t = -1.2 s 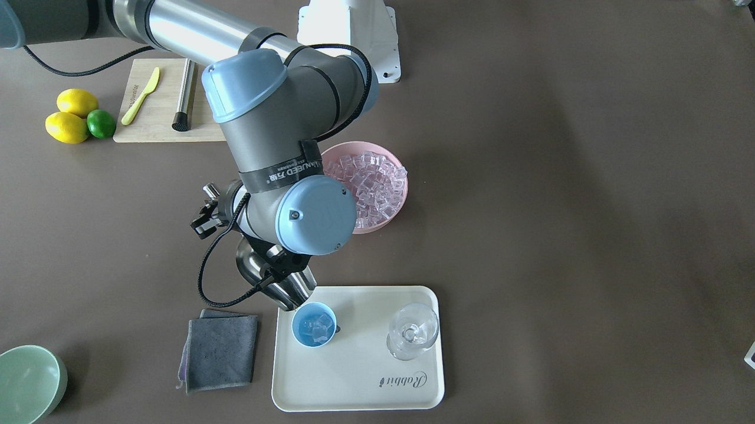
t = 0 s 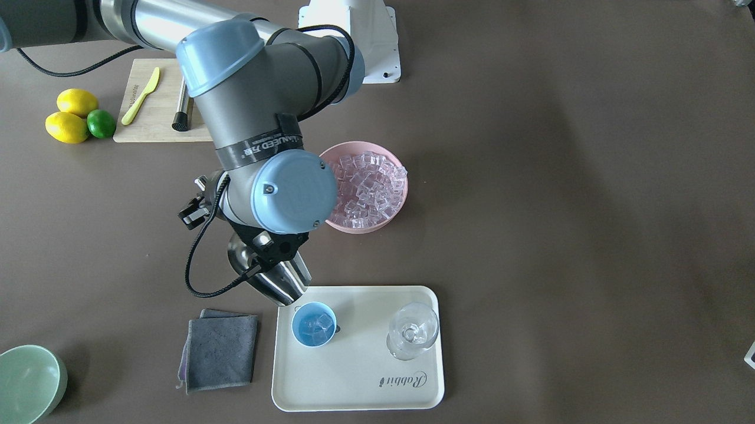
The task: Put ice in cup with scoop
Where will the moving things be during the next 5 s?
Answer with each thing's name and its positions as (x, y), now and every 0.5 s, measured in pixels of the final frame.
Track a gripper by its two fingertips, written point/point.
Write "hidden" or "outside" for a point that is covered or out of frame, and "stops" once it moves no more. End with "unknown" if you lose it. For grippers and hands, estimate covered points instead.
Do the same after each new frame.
metal ice scoop: (264, 259) (174, 232) (117, 211) (110, 199) (135, 201) (151, 202) (155, 205) stops
robot's right gripper: (188, 195)/(176, 202) (129, 155)/(116, 159) (123, 144)/(111, 144) (137, 136)/(125, 135) (157, 143)/(147, 143) (171, 150)/(161, 151) (174, 153)/(163, 153) (185, 154)/(155, 156) (172, 152)/(127, 153) (100, 161)/(49, 165) outside

